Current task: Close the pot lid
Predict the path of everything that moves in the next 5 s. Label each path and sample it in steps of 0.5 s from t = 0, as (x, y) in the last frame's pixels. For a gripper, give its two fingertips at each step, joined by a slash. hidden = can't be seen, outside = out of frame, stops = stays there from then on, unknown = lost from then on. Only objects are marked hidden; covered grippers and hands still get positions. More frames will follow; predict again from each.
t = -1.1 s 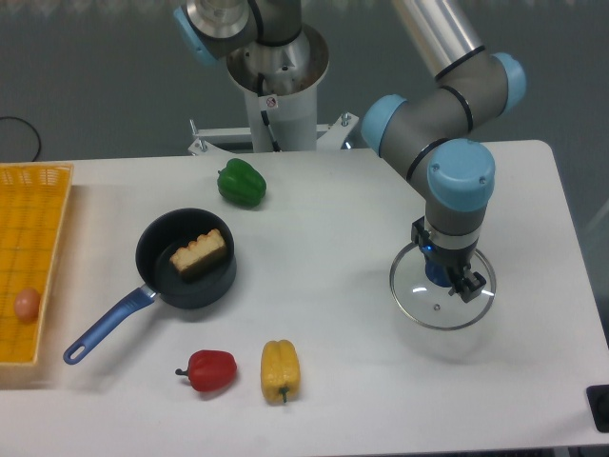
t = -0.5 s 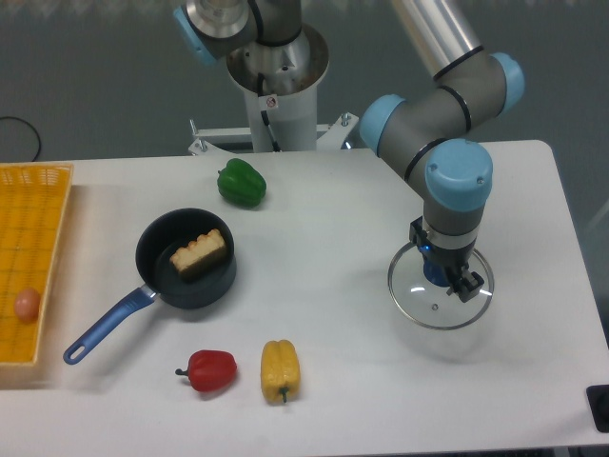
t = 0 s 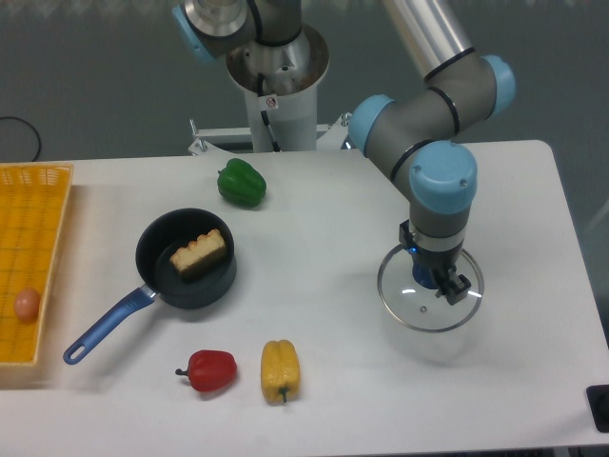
glass lid with blue knob: (430, 288) (395, 289) (339, 284) (280, 281) (229, 271) (201, 253) (185, 245) stops
gripper: (444, 294)/(422, 268) (409, 296)/(389, 270) (353, 291)/(333, 263) (286, 293)/(267, 267) (236, 282)/(217, 256) (209, 261)/(193, 234) (191, 253)/(176, 228) stops

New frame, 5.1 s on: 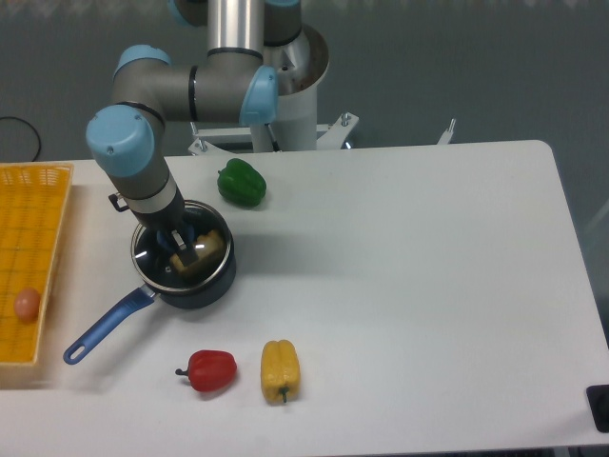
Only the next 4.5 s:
gripper: (188, 256)/(174, 232) (188, 257)/(175, 233) (189, 260)/(175, 236) (190, 260)/(176, 236) (189, 261)/(174, 235) (190, 263)/(172, 232) (190, 264)/(169, 228) (208, 257)/(183, 221) (330, 251)/(302, 213) (442, 264)/(417, 221)

